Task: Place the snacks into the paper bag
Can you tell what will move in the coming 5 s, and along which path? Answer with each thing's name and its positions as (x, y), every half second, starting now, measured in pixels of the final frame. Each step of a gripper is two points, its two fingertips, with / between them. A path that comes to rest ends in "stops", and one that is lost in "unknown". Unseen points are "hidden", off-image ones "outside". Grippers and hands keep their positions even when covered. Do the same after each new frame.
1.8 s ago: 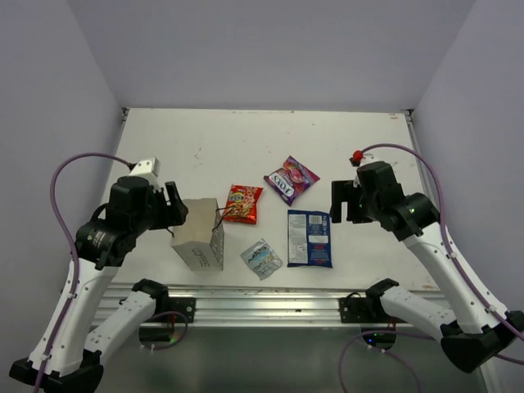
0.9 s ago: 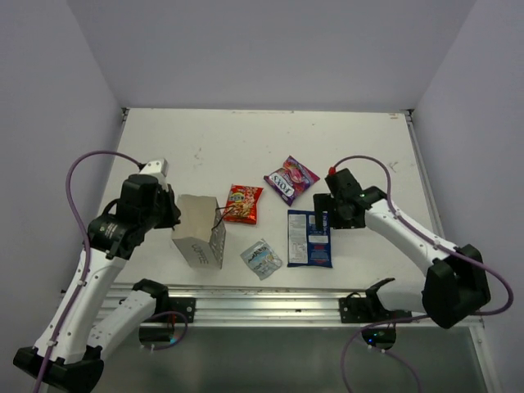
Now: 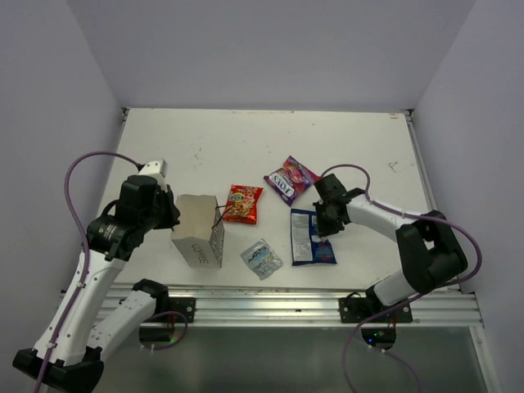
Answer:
blue snack packet: (312, 238) (263, 167) (214, 157) (192, 193) (189, 199) (192, 215) (195, 228) stops
purple candy packet: (292, 180) (292, 180) hidden (292, 180) (292, 180) (292, 180) (292, 180) (292, 180) (292, 180) (292, 181) (239, 192)
robot's right gripper: (321, 235)/(321, 235) (299, 145)/(299, 145) (202, 166)/(202, 166) (200, 204)/(200, 204) (174, 203)/(174, 203) (187, 227)/(188, 226) (193, 205)/(222, 188) (273, 176)/(300, 167) (276, 180)/(299, 172) (288, 187)/(290, 186) (234, 155)/(238, 153)

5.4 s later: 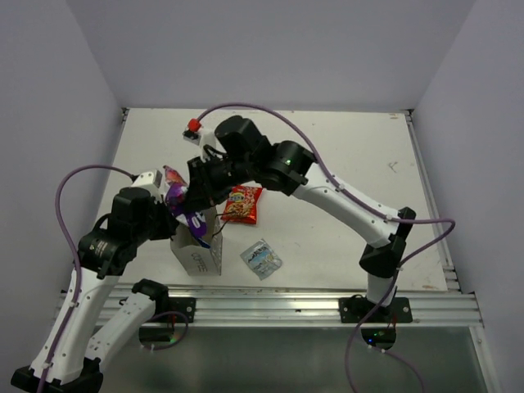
purple candy packet: (183, 202) (180, 233) (187, 243) (192, 242) (194, 244) (199, 238) stops
red snack packet: (242, 204) (242, 204) (242, 204) (242, 204) (242, 204) (242, 204) (242, 204) (241, 202) (229, 190) (194, 180) (198, 222)
robot's right gripper: (184, 210)/(187, 209) (178, 243)/(181, 242) (187, 250)/(190, 250) (195, 246)/(199, 246) (187, 244)/(201, 243) (192, 223)/(221, 215) (240, 195)/(267, 190) (245, 204)/(256, 201) (249, 199)/(249, 199) (202, 188)/(202, 188) (205, 234)/(205, 234)

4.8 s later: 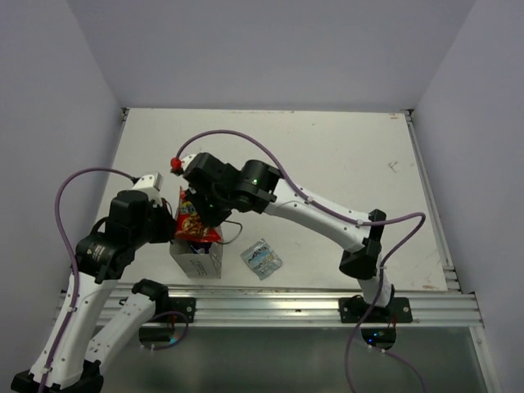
red snack packet: (197, 215) (200, 230) stops
robot's right gripper: (204, 222)/(204, 222) (206, 236)/(206, 236) (197, 239)/(217, 220) (249, 258)/(269, 242) (220, 212)/(245, 197) (256, 238)/(278, 225) (258, 251)/(278, 242) (250, 206)/(276, 196) (280, 240)/(304, 231) (255, 266)/(274, 255) (257, 258)/(258, 257)

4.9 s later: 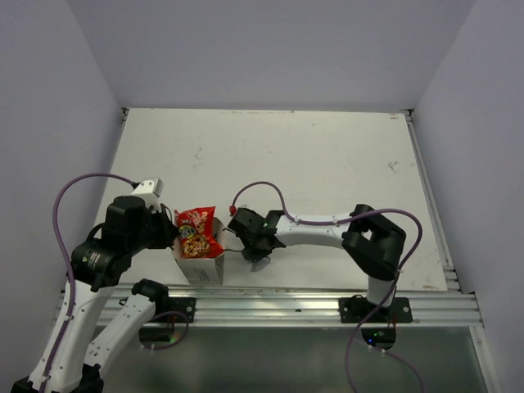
white paper bag: (199, 249) (199, 249) (199, 249) (198, 250) (197, 251) (196, 250) (196, 247) (196, 247) (198, 247) (209, 224) (236, 219)
red snack packet: (197, 233) (197, 233) (197, 233) (195, 236) (193, 239) (191, 240) (193, 238) (193, 239) (195, 238) (207, 217) (240, 214)
small silver snack packet: (260, 256) (281, 231) (205, 196) hidden hidden hidden (210, 242) (210, 243) (213, 242) (224, 221) (255, 219)
robot's left gripper: (178, 230)/(178, 230) (178, 230)/(178, 230) (178, 230)/(178, 230) (178, 231)/(178, 231) (175, 232)/(175, 232) (176, 230)/(176, 230) (179, 229)/(179, 229) (179, 230)/(179, 230) (180, 231)/(180, 231) (192, 203)/(192, 203) (237, 205)/(237, 205)
robot's right gripper: (256, 258)/(258, 257) (278, 232)/(281, 230) (200, 194)/(204, 192) (203, 246)/(206, 243) (199, 251)/(202, 248) (195, 253)/(214, 234) (213, 229)/(237, 211) (212, 242)/(228, 231) (219, 236)/(219, 236) (257, 206)/(257, 206) (277, 196)/(278, 196)

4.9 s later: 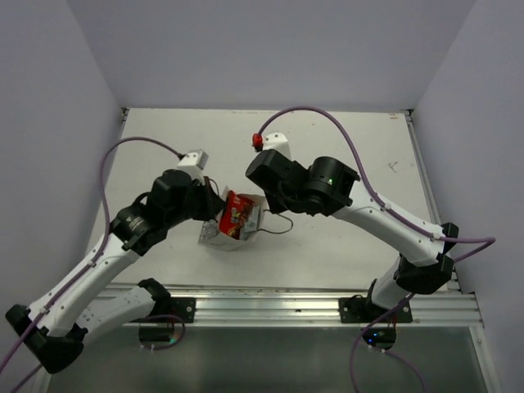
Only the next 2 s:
white paper bag: (232, 220) (266, 212) (261, 212) (261, 213) (268, 217)
red snack packet: (237, 215) (265, 206) (267, 205) stops
small silver snack packet: (252, 219) (280, 212) stops
robot's left gripper: (224, 202)/(224, 202) (252, 192)/(252, 192) (257, 193)/(257, 193) (259, 192)/(259, 192) (260, 196)/(260, 196)
robot's right gripper: (276, 196)/(276, 196) (290, 196)/(290, 196) (298, 209)/(304, 207) stops

